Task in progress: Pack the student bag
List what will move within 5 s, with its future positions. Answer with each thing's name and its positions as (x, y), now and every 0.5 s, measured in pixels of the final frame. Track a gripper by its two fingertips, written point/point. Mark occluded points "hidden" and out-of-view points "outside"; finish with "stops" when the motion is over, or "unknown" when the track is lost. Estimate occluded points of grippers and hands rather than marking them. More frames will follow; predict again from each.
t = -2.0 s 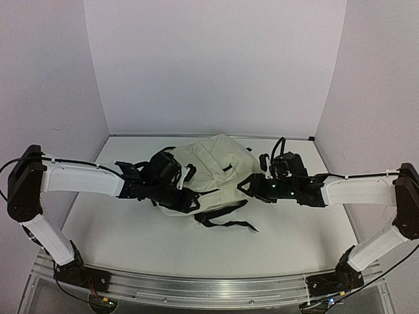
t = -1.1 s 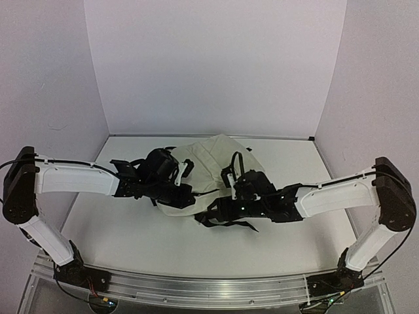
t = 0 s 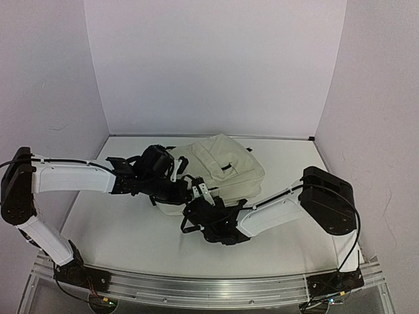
cream backpack with black straps: (211, 176) (207, 175) (204, 175) (204, 175) (204, 175) (206, 177) (209, 181) (210, 183) stops
left gripper: (192, 199)/(193, 194) (185, 197)/(186, 192) (180, 195)/(180, 190) (180, 196)/(181, 190) (177, 195)/(179, 188) (169, 190)/(170, 185) (158, 185)/(158, 181) (155, 186)/(155, 182) (155, 187)/(156, 184) (154, 187)/(155, 183) (159, 186)/(160, 183)
right gripper: (189, 203)/(194, 200) (192, 202)/(199, 200) (194, 201)/(201, 199) (188, 200)/(196, 199) (194, 204)/(198, 199) (203, 206)/(206, 198) (216, 206)/(214, 194) (197, 188)/(202, 183) (169, 194)/(177, 191) (165, 204)/(171, 199) (179, 204)/(178, 196)

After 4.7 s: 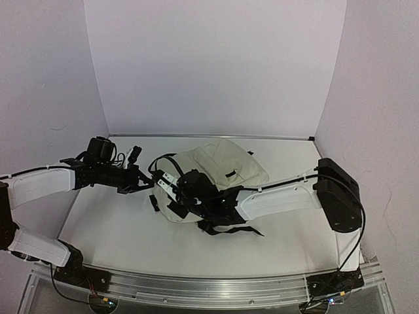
cream backpack with black straps: (209, 183) (213, 186) (209, 188) (210, 190) (212, 191) (214, 191) (220, 194) (225, 195) (226, 198) stops
left gripper: (154, 186)/(155, 183) (162, 186)/(163, 183) (172, 190)/(173, 188) (173, 190)/(174, 187) (168, 191)/(169, 188) (161, 194)/(162, 190) (165, 193)/(166, 190) (168, 190)/(169, 186) (168, 190)/(169, 187) (167, 195)/(168, 191) (166, 196)/(167, 193)
right gripper: (167, 205)/(172, 199) (186, 204)/(182, 195) (197, 199)/(204, 194) (178, 199)/(188, 194) (176, 200)/(184, 196) (179, 202)/(185, 198) (199, 204)/(203, 201) (222, 205)/(226, 201) (230, 208)/(240, 202) (199, 206)/(209, 200) (167, 210)/(175, 204)

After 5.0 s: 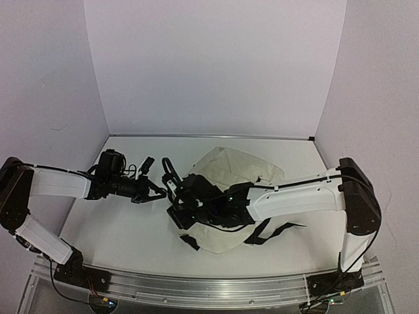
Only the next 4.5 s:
cream backpack with black straps: (226, 200) (226, 200) (225, 206) (226, 213) (227, 213) (228, 214) (227, 223) stops
left gripper: (166, 196)/(167, 193) (165, 198)/(164, 195) (168, 200)/(169, 197) (168, 203)/(170, 199) (174, 200)/(177, 196) (177, 193)/(179, 190) (169, 165)/(159, 152) (111, 154)/(100, 143) (96, 161)/(86, 146) (88, 164)/(79, 148)
right gripper: (167, 210)/(175, 204) (167, 217)/(173, 210) (182, 229)/(185, 221) (188, 232)/(187, 224) (191, 234)/(190, 226) (195, 234)/(194, 225) (186, 186)/(197, 183) (256, 155)/(259, 147) (292, 164)/(296, 149) (312, 168)/(316, 150)

